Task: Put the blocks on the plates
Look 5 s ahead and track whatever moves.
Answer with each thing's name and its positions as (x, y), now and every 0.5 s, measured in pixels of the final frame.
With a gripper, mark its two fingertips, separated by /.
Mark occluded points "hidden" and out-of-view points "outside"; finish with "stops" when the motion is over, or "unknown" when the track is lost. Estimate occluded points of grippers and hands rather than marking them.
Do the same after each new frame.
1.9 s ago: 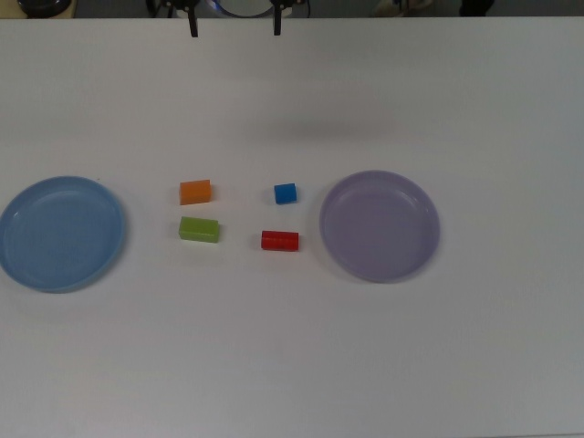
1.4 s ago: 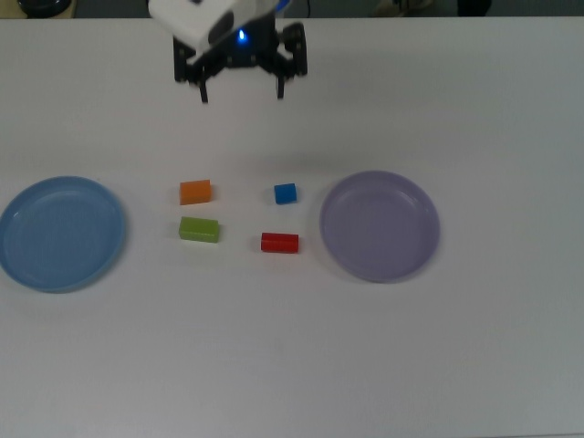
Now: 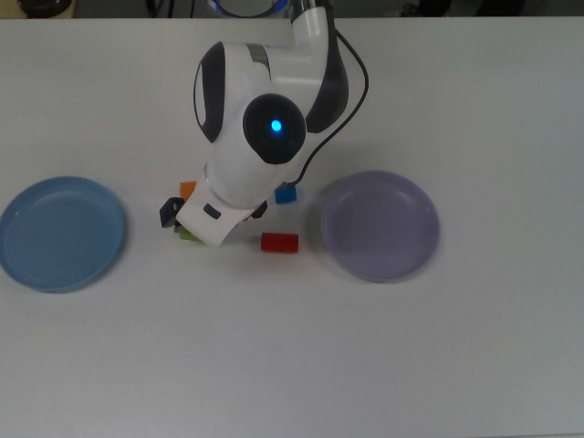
green block: (199, 230) (199, 230) (196, 231) (182, 233) (139, 233) (97, 233) (87, 235) stops
gripper: (178, 227)/(231, 222) (176, 234)/(226, 228) (173, 234)/(214, 229) (170, 234)/(209, 229) (122, 230)/(166, 231) (56, 225)/(102, 229) (60, 227)/(121, 231) (116, 167)/(176, 162) (163, 154)/(214, 142) (164, 188)/(212, 177) (171, 198)/(216, 187)

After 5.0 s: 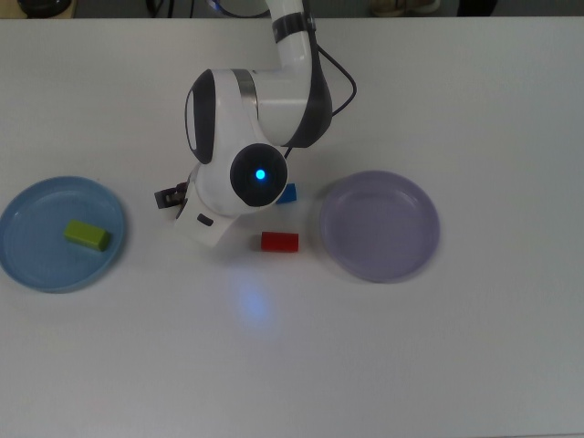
orange block: hidden (195, 193) hidden (71, 255) (59, 256) (65, 267) stops
gripper: (170, 198)/(216, 187) (180, 198)/(209, 191) (145, 223)/(180, 220) (48, 263)/(88, 264) (42, 254)/(80, 254) (47, 257)/(102, 257) (160, 265)/(220, 261) (234, 233)/(287, 227) (264, 233)/(314, 225) (264, 237)/(313, 229) (260, 254)/(308, 245)

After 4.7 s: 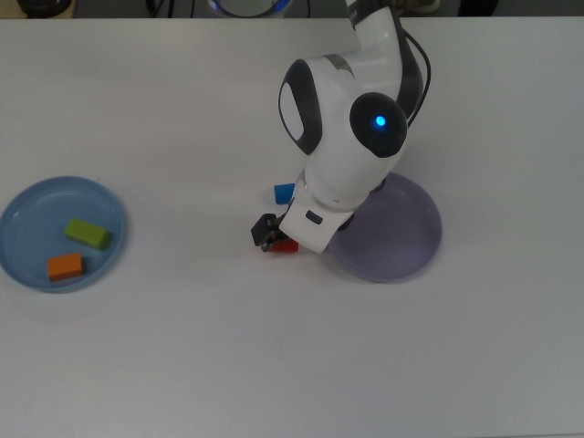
red cylinder block: (280, 242) (280, 242) (278, 243) (275, 243) (273, 243) (311, 237) (353, 230) (367, 230) stops
gripper: (266, 246)/(315, 238) (259, 255)/(307, 246) (255, 254)/(303, 245) (252, 244)/(293, 237) (251, 243)/(287, 238) (290, 239)/(327, 231) (330, 232)/(365, 221) (348, 228)/(392, 211) (310, 184)/(354, 169) (265, 188)/(309, 175) (253, 194)/(296, 181)

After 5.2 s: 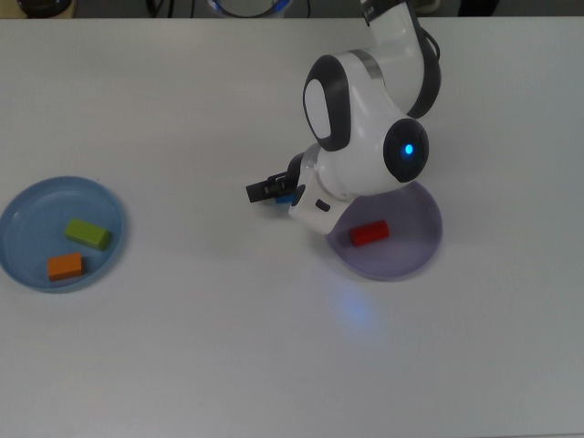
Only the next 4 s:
red cylinder block: (369, 233) (369, 233) (369, 233) (371, 238) (375, 249) (376, 249) (372, 236) stops
blue cube: (286, 193) (281, 198) (287, 202) (348, 202) (373, 210) stops
gripper: (253, 194)/(294, 182) (264, 191)/(282, 186) (271, 195)/(290, 189) (328, 187)/(349, 177) (327, 181)/(372, 165) (250, 121)/(313, 117) (226, 92)/(292, 90) (210, 77)/(281, 80) (221, 43)/(268, 45)

